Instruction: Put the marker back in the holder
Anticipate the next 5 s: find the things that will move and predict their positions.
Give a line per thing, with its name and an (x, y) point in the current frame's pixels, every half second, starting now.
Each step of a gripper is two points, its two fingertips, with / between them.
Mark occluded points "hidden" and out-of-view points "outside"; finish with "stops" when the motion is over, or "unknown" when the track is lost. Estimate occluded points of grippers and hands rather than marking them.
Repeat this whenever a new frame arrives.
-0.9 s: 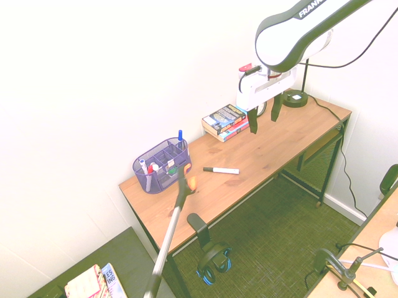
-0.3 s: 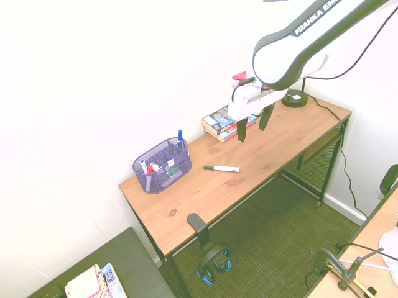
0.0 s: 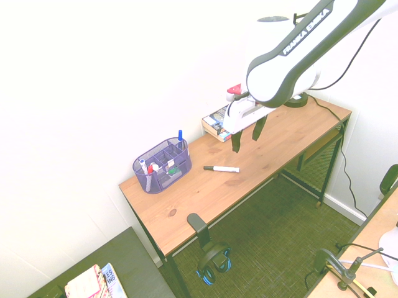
white marker with black cap: (221, 169) (221, 169) (221, 169) (221, 169) (221, 166) (219, 161) (218, 156) (201, 148) (182, 142) (175, 144) (177, 147)
robot gripper: (236, 152)/(255, 140) (230, 173)/(245, 159) (222, 174)/(234, 160) (222, 176)/(233, 163) (222, 173)/(231, 162) (221, 167)/(228, 159) (220, 161)/(226, 156) (200, 149)/(206, 147) (179, 139)/(185, 141) (173, 139)/(178, 143) (176, 143)/(181, 146)

